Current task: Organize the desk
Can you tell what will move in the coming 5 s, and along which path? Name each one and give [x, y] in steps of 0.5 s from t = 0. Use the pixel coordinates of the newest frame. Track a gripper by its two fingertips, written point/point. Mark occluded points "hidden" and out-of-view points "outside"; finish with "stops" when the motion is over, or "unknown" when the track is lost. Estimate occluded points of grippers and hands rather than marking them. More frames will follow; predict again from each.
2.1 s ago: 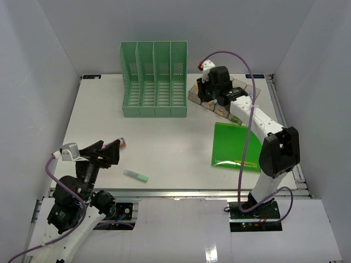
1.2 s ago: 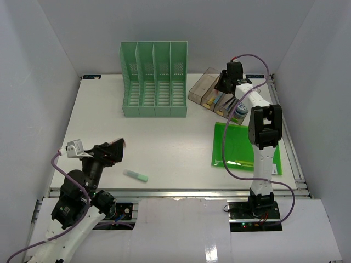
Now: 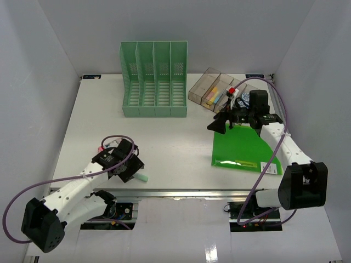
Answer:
green highlighter: [136, 176] [136, 175] [141, 168] [162, 148] [189, 133] [200, 134] [204, 134] [208, 127] [213, 108] [216, 86] [211, 95]
robot's left gripper: [132, 176]/[142, 167] [133, 178]/[140, 172] [134, 171]/[137, 168] [163, 145]/[166, 144] [195, 132]/[196, 132] [202, 130]/[204, 131] [206, 133]/[208, 134] [205, 130]/[211, 133] [184, 128]/[195, 136] [155, 136]/[170, 145] [146, 139]/[162, 142]
robot's right gripper: [207, 127]/[213, 117] [212, 126]/[218, 117] [216, 125]/[222, 116] [215, 128]/[219, 118] [207, 131]/[211, 125] [202, 124]/[211, 123] [205, 123]/[207, 123] [206, 122]/[208, 122] [218, 90]/[220, 90] [222, 70]/[224, 70] [216, 81]/[229, 82]

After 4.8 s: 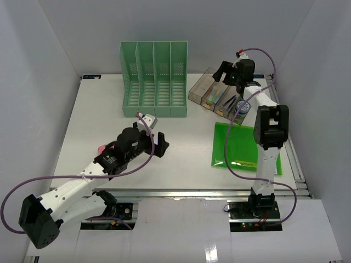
pink-capped bottle: [112, 146] [112, 146] [112, 146] [112, 146] [112, 140] [155, 114] [199, 88] [198, 89] hidden [197, 90] [197, 90]
robot's left gripper: [152, 136]/[168, 143] [132, 140]/[142, 131] [116, 157]/[119, 140] [111, 157]/[112, 142] [110, 149]/[111, 141] [169, 107]/[176, 105] [197, 83]/[204, 86] [201, 70]/[208, 75] [198, 79]/[206, 83] [199, 71]/[212, 77] [182, 65]/[198, 75]
robot's right gripper: [214, 76]/[226, 79] [213, 96]/[223, 86] [214, 128]/[221, 116] [217, 128]/[224, 115] [220, 126]/[227, 114] [223, 125]/[230, 114] [231, 122]/[240, 111] [232, 122]/[241, 111] [232, 122]/[242, 111] [234, 121]/[243, 111] [234, 129]/[243, 117]

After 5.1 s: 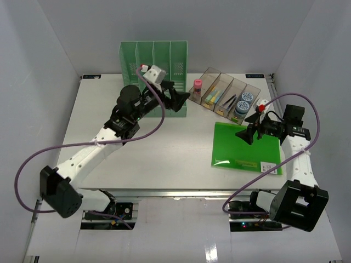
green plastic folder: [246, 148] [246, 148] [246, 148] [247, 147] [244, 149] [229, 149] [228, 149] [226, 149] [223, 152] [193, 125] [153, 86]
robot's left gripper: [174, 84]/[189, 94] [145, 132]/[160, 141] [139, 132]/[155, 139] [143, 133]/[157, 142] [161, 146]/[170, 151] [186, 143]/[194, 141] [194, 150]/[204, 145] [200, 154]/[207, 148] [204, 151]/[204, 151] [183, 138]/[183, 138] [144, 95]/[144, 95]
robot's right gripper: [235, 133]/[244, 120] [228, 172]/[229, 154] [228, 170]/[231, 152] [229, 164]/[229, 159] [227, 167]/[227, 166] [218, 164]/[218, 163] [217, 164]/[217, 163] [215, 163]/[215, 162] [215, 173]/[214, 161] [215, 158]/[215, 139] [217, 140]/[222, 124]

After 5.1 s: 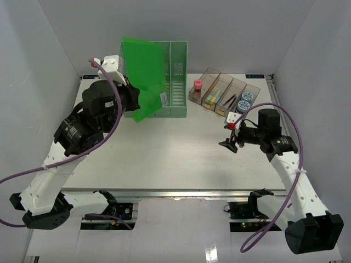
green plastic folder: [145, 78] [140, 69] [143, 69] [144, 68] [147, 72] stops
robot's left gripper: [138, 89]/[138, 89] [136, 77]/[136, 77] [140, 75]/[140, 75] [140, 75]/[140, 75] [144, 77]/[144, 77] [142, 72]/[145, 73] [140, 63]/[150, 63] [144, 59]/[144, 59] [142, 55]/[152, 54] [138, 42]/[154, 38] [117, 50]/[117, 50]

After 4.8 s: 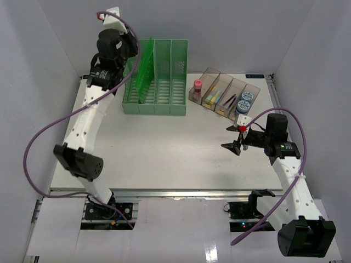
robot's left gripper: [131, 39]/[134, 38] [120, 104]/[120, 104] [132, 115]/[144, 115] [134, 95]/[147, 98] [138, 80]/[139, 80] [134, 70]/[149, 72] [119, 69]/[139, 72] [138, 125]/[151, 136] [133, 128]/[148, 140] stops
robot's right gripper: [221, 144]/[226, 129] [221, 144]/[226, 129] [221, 145]/[225, 130] [221, 146]/[225, 131] [221, 146]/[225, 131] [222, 146]/[227, 131] [222, 147]/[228, 130] [225, 141]/[234, 127] [230, 135]/[244, 124] [234, 129]/[250, 121] [235, 129]/[251, 121]

